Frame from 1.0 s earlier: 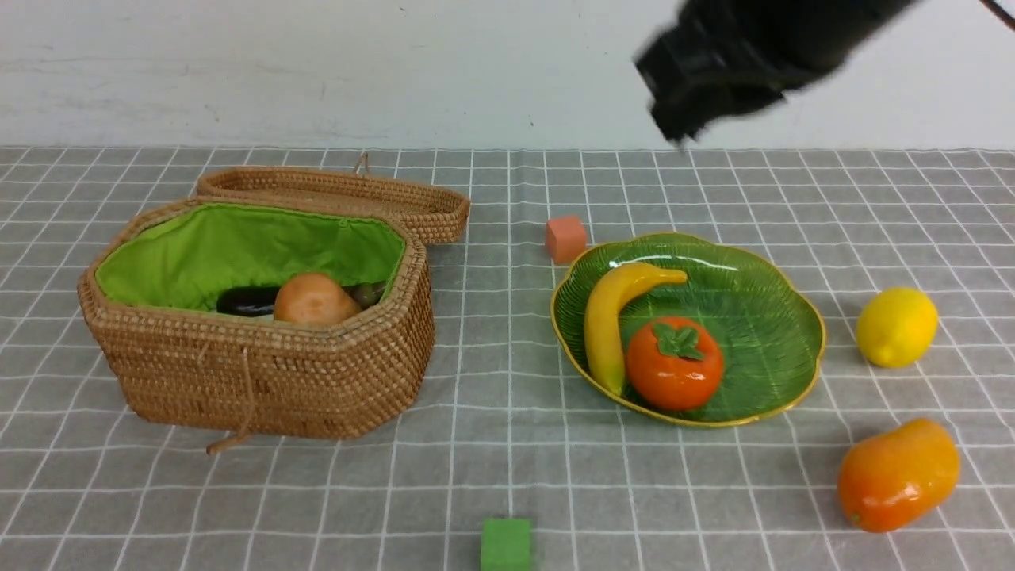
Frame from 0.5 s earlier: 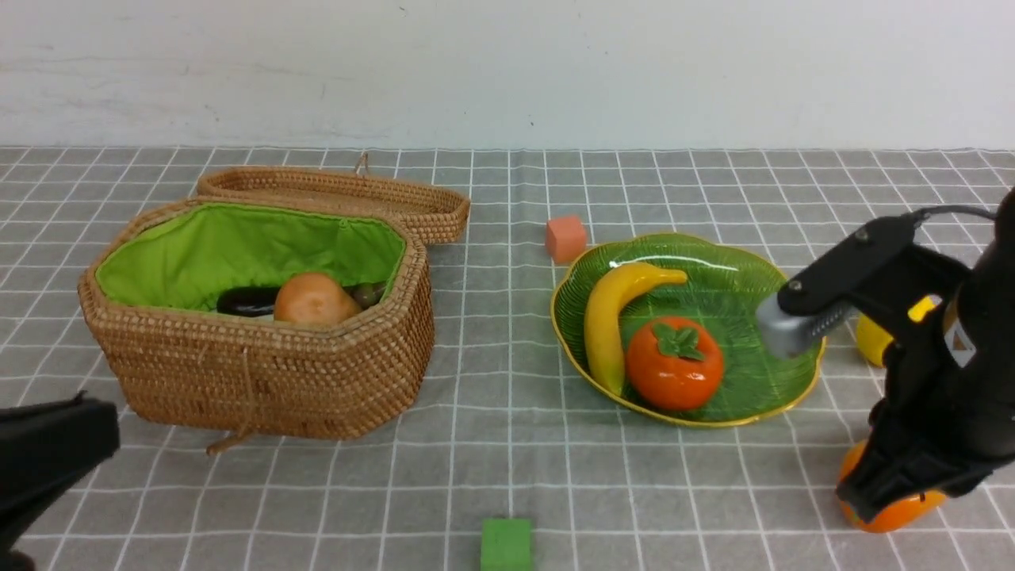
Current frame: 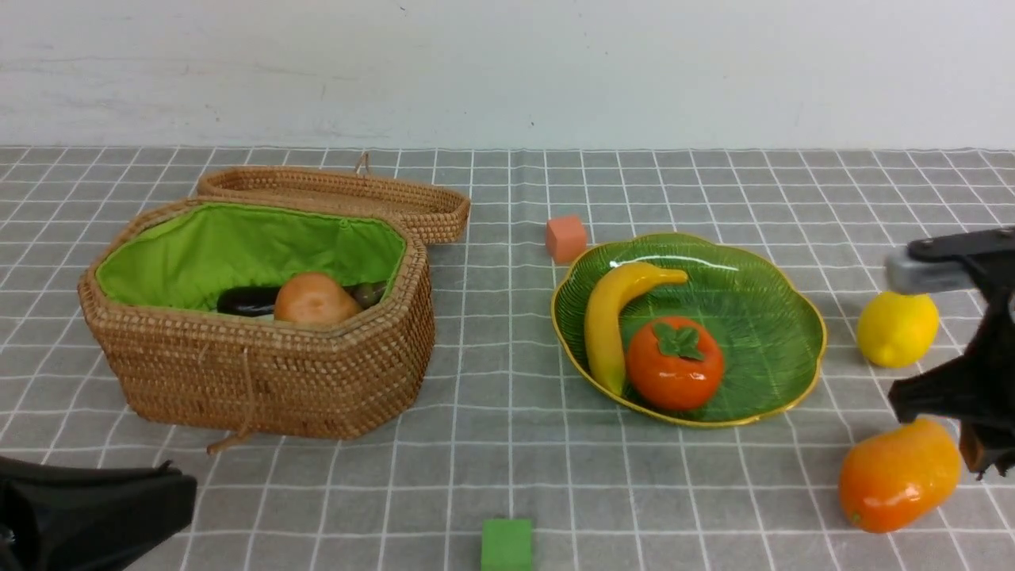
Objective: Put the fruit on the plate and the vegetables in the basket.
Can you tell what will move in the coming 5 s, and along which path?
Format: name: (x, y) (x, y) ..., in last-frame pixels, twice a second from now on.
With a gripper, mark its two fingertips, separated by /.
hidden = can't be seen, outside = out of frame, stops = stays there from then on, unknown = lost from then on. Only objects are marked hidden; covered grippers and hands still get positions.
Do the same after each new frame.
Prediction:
orange mango: (899, 474) (906, 480) (890, 446) (789, 303) (753, 320) (747, 315) (734, 314) (731, 312) (730, 312) (733, 314) (748, 313)
yellow lemon: (898, 327) (898, 327) (898, 327) (898, 327) (898, 327) (900, 326) (902, 320) (901, 316) (862, 271) (745, 265) (678, 286)
robot's left gripper: (182, 487)/(186, 490) (184, 489)/(188, 491) (186, 488)/(188, 489) (213, 403)/(214, 404) (214, 397)/(215, 398) (217, 392)/(217, 392) (225, 402)/(225, 402) stops
robot's right gripper: (961, 456)/(985, 453) (875, 429)/(957, 485) (857, 454)/(927, 493) (725, 288)/(787, 293) (737, 252)/(809, 260) (880, 271)/(952, 296) (867, 306)/(933, 331) (863, 311)/(926, 331) (886, 272)/(954, 286) (666, 249)/(725, 250) (660, 234)/(727, 234)

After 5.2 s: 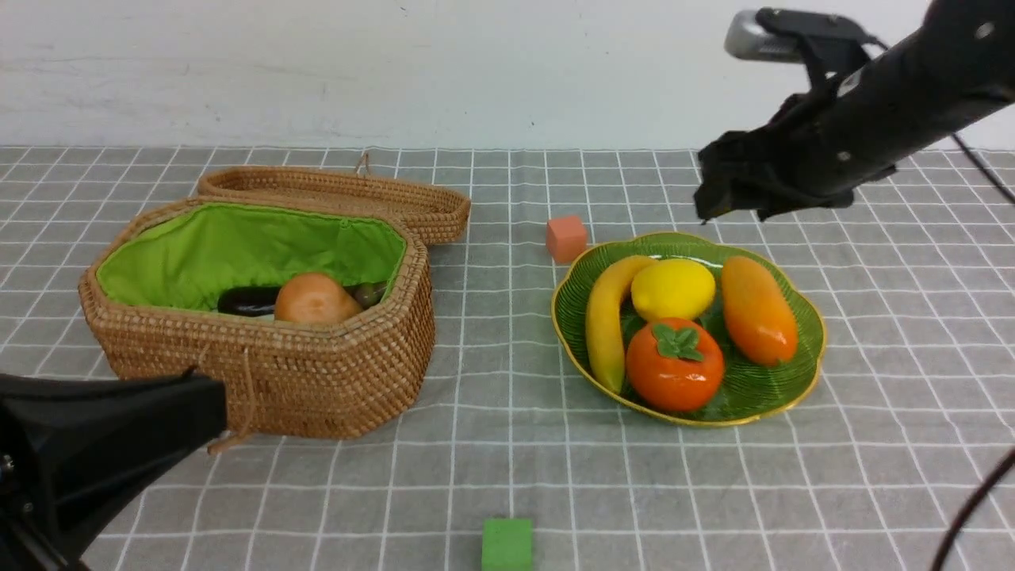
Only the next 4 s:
orange mango: (758, 311) (747, 309) (736, 309) stops
robot's left gripper: (216, 394)/(216, 395) (190, 506)/(190, 506) (203, 522)/(205, 524) (202, 543)/(206, 547) (201, 549)/(205, 553) (200, 556)/(206, 562) (121, 508)/(121, 508) outside outside
robot's right gripper: (704, 206)/(756, 204) (976, 382)/(976, 382) (994, 507)/(996, 507) outside outside stops

